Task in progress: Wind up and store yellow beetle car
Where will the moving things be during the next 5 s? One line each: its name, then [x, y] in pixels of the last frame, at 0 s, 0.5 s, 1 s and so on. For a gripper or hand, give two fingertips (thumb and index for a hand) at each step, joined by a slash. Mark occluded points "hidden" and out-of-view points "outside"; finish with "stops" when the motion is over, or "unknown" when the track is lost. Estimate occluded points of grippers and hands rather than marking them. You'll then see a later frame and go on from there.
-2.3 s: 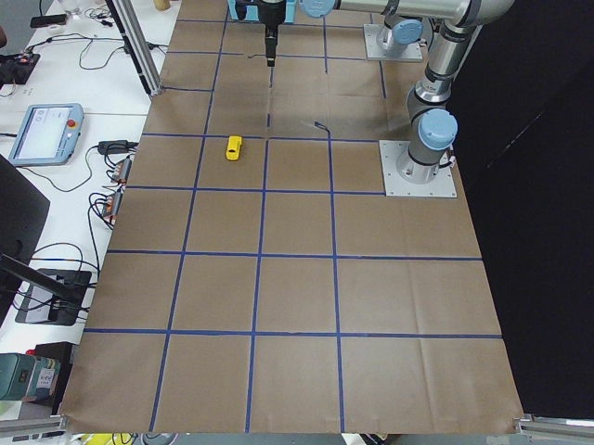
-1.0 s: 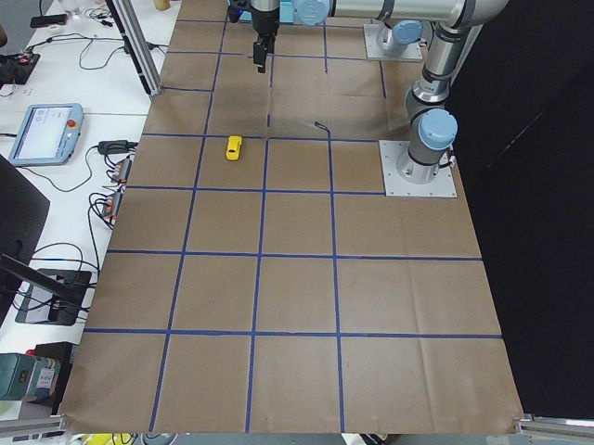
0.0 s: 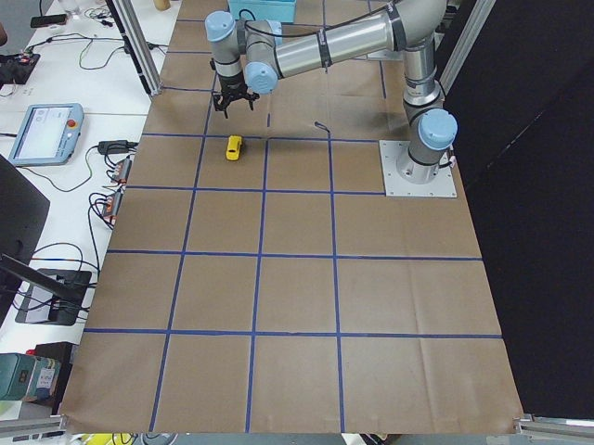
hand on the left: outside outside [27, 50]/[40, 54] [26, 51]/[37, 56] [25, 52]/[35, 57] [24, 52]/[35, 57] [24, 52]/[35, 57] [24, 52]/[35, 57] [23, 53]/[35, 57] [21, 55]/[34, 57] [17, 56]/[34, 57]
robot's left gripper: [228, 118]/[251, 110] [220, 133]/[243, 133] [220, 144]/[243, 146] [225, 148]/[241, 149] [227, 144]/[237, 145] [227, 140]/[237, 141] [227, 143]/[238, 144] [228, 145]/[238, 146] [228, 146]/[238, 148] [227, 152]/[237, 153] [226, 157]/[236, 157]

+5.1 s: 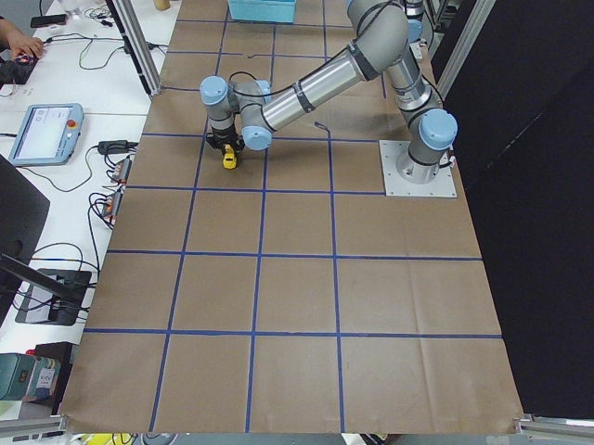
yellow beetle toy car: [229, 157] [231, 148] [234, 140] [237, 120] [242, 84] [244, 69] [245, 60] stops
robot's left gripper: [225, 157]/[236, 158] [225, 159]/[236, 160] [218, 149]/[240, 151] [229, 103]/[254, 99] [250, 73]/[267, 61] [265, 71]/[269, 55] [270, 67]/[273, 50] stops
robot's right gripper: outside outside outside outside outside outside [286, 1]/outside [276, 11]/[257, 6] [263, 33]/[243, 30] [256, 49]/[236, 49] [255, 61]/[236, 60]

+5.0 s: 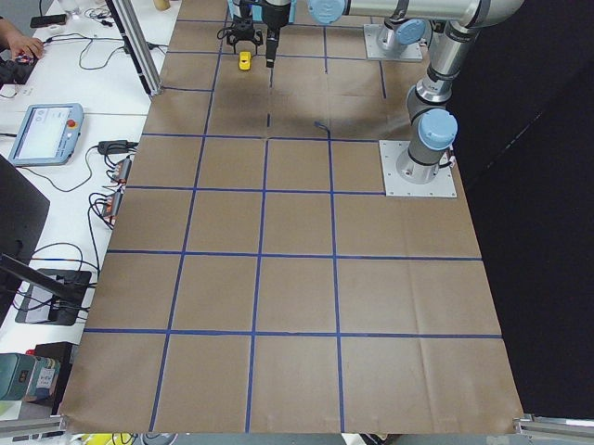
yellow beetle toy car: [245, 60] [245, 60] [245, 58] [244, 49] [243, 43] hidden hidden hidden hidden hidden hidden
hand on the left: [16, 57]/[33, 57] [16, 57]/[33, 57] [16, 57]/[33, 57] [16, 57]/[33, 57] [15, 57]/[32, 57] [13, 54]/[26, 57] [11, 54]/[20, 59] [6, 59]/[12, 65] [2, 64]/[5, 70] stops
robot's right gripper: [255, 60]/[236, 60] [256, 65]/[237, 65] [254, 65]/[238, 64] [248, 57]/[240, 57] [249, 36]/[241, 35] [257, 12]/[249, 11] outside outside outside outside outside

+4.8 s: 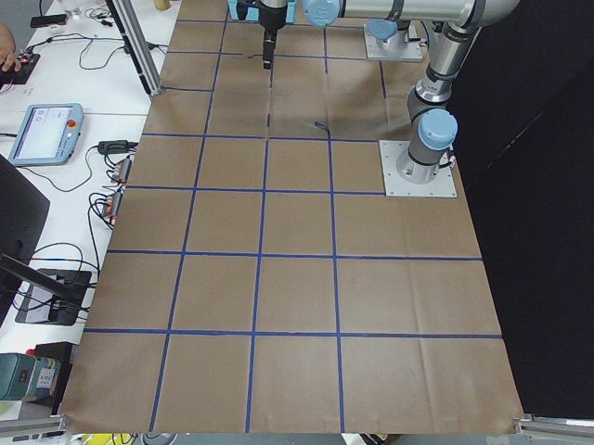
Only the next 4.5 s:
hand on the left: [2, 64]/[6, 70] [2, 64]/[6, 70] [2, 64]/[6, 70] [2, 64]/[6, 70] [2, 66]/[7, 70] [2, 67]/[9, 71] [4, 69]/[11, 76] [6, 71]/[12, 81] stops
robot's right gripper: outside [268, 3]/outside [271, 10]/[272, 6] [268, 7]/outside outside outside outside outside outside outside

